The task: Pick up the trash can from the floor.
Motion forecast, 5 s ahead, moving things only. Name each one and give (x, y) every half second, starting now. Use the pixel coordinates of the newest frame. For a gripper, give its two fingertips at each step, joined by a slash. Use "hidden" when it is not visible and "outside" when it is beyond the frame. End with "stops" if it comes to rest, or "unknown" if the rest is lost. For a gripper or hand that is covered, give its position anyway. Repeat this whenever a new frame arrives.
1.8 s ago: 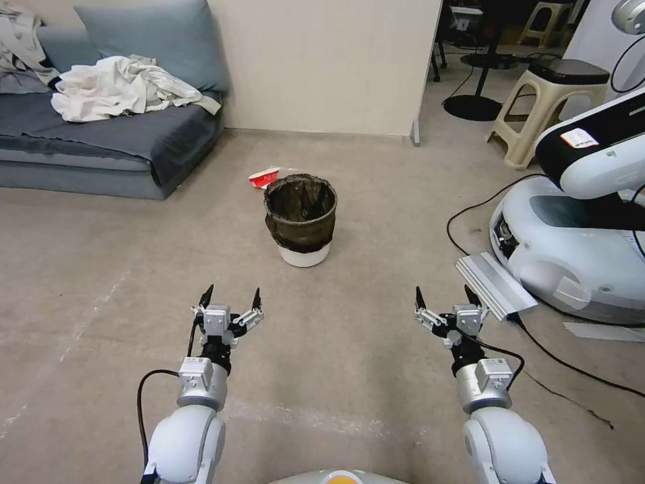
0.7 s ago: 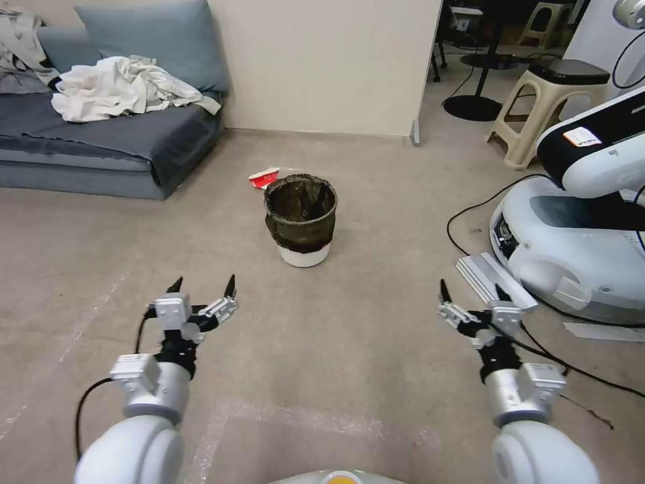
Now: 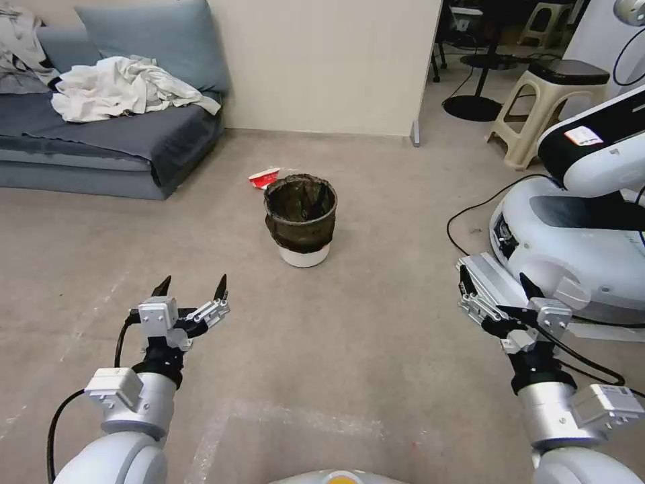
trash can with black liner: (300, 219) (300, 219) (300, 222) (299, 242) (297, 263) (295, 284) (293, 301) stops
robot's left gripper: (171, 277)/(227, 275) (172, 279)/(227, 276) (174, 279)/(229, 277) (174, 279)/(229, 277) (173, 279)/(228, 276) (173, 277)/(228, 275) (175, 275)/(229, 274) (180, 274)/(232, 272) (210, 277)/(255, 277) (246, 293)/(286, 294) (238, 275)/(278, 275)
robot's right gripper: (524, 270)/(465, 262) (521, 267)/(464, 259) (520, 266)/(463, 259) (520, 265)/(462, 258) (520, 264)/(462, 258) (520, 263)/(463, 257) (517, 262)/(460, 256) (515, 261)/(459, 256) (511, 264)/(455, 260) stops

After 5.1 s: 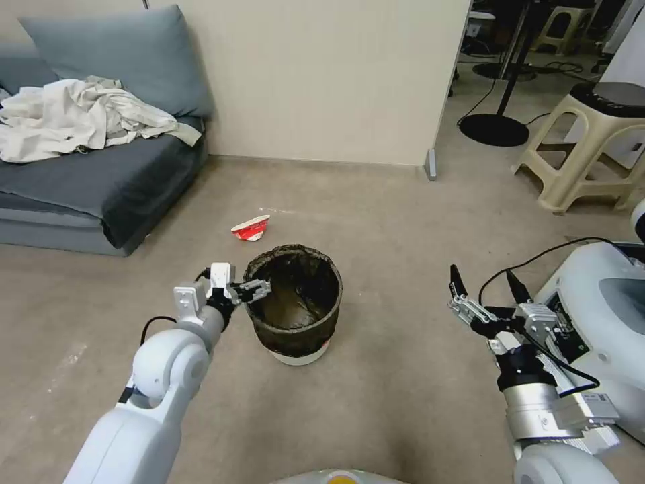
trash can with black liner: (293, 302) (293, 302) (293, 302) (293, 302) (293, 302) (285, 304) (289, 306) (293, 308) (286, 305) (276, 292) (271, 290)
robot's left gripper: (232, 270)/(272, 270) (226, 282)/(265, 284) (233, 288)/(272, 291) (235, 290)/(273, 293) (235, 294)/(272, 297) (238, 297)/(270, 299) (245, 298)/(259, 299) (250, 297)/(252, 297) (245, 289)/(245, 289) (231, 281)/(232, 281) (226, 283)/(227, 282)

